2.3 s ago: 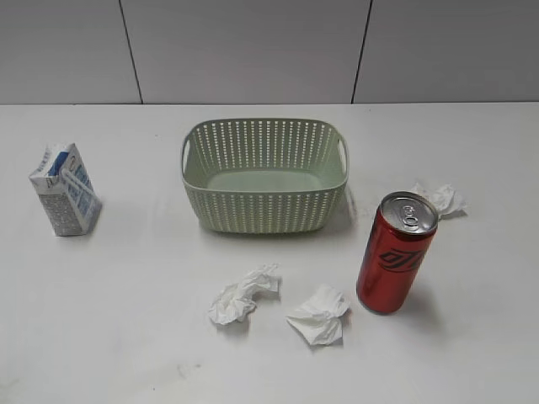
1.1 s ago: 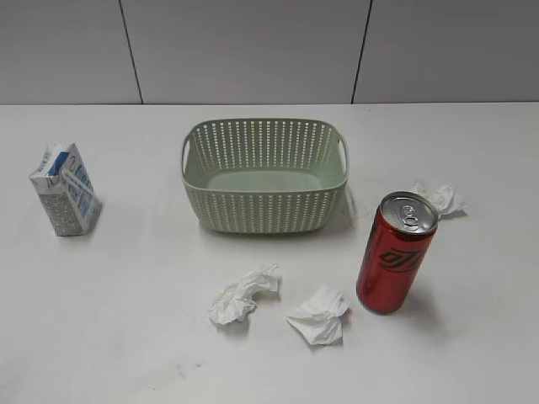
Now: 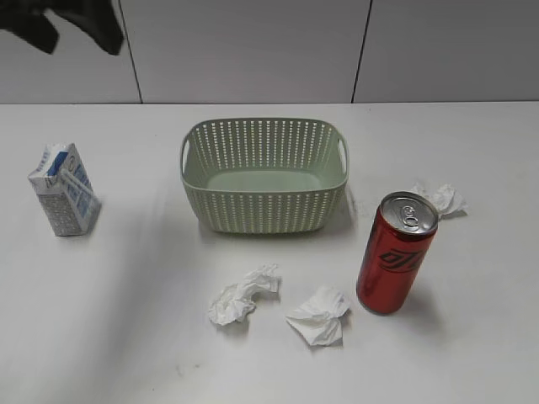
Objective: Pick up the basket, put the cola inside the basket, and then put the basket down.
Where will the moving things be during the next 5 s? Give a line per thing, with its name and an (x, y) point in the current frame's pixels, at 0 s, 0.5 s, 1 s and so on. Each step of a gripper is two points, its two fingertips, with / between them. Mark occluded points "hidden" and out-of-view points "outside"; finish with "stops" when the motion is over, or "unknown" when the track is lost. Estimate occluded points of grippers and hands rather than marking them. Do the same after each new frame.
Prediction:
green plastic basket: (264, 175) (264, 175) (264, 175) (263, 170) (258, 152) (253, 135) (219, 179) (183, 259) (191, 247) (194, 240) (195, 238)
robot's left gripper: (58, 46)/(113, 50) (149, 109)/(195, 115) (164, 157)/(206, 163) (184, 173)/(191, 173) (195, 169)/(195, 169) (178, 105)/(178, 105) (117, 182)/(117, 182) (88, 251)/(88, 251) (103, 235)/(103, 235) (106, 230)/(106, 230) (107, 229)/(107, 229)
robot's right gripper: outside outside outside outside outside outside outside outside (528, 161)/outside (383, 200)/(437, 183) (368, 225)/(422, 208)

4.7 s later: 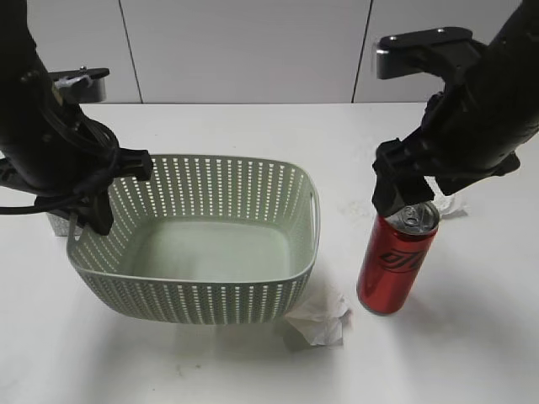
green plastic basket: (195, 239) (196, 237) (208, 225) (221, 213) (226, 218) (229, 228) (232, 237) (236, 233) (240, 229) (248, 216) (271, 172)
red cola can: (396, 253) (396, 250) (407, 155) (417, 60) (376, 87) (321, 145) (267, 203) (270, 197) (272, 190) (278, 175) (294, 132)
robot's left gripper: (106, 230)/(106, 230) (107, 229)/(107, 229) (121, 220)/(121, 220) (134, 213)/(134, 213) (157, 223)/(157, 223) (151, 226)/(151, 226) (147, 227)/(147, 227) (139, 237)/(139, 237) (142, 243)/(142, 243) (158, 208)/(158, 208) (182, 169)/(182, 169)
robot's right gripper: (383, 209)/(439, 191) (370, 251)/(422, 234) (383, 252)/(428, 237) (402, 83)/(453, 67) (286, 72)/(335, 53) (249, 188)/(288, 163) (240, 203)/(284, 174) (222, 108)/(273, 89) (411, 69)/(460, 66) outside outside

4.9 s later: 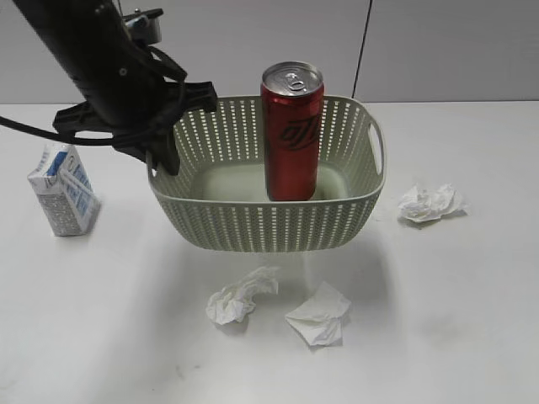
green plastic basket: (267, 173) (289, 163) (287, 170) (285, 177) stops
red cola can: (291, 133) (309, 128) (306, 138) (303, 148) stops
robot's left gripper: (176, 170)/(176, 170) (208, 158)/(208, 158) (211, 172)/(211, 172) (214, 177)/(214, 177) (191, 176)/(236, 172) (170, 86)/(221, 84) outside outside outside stops

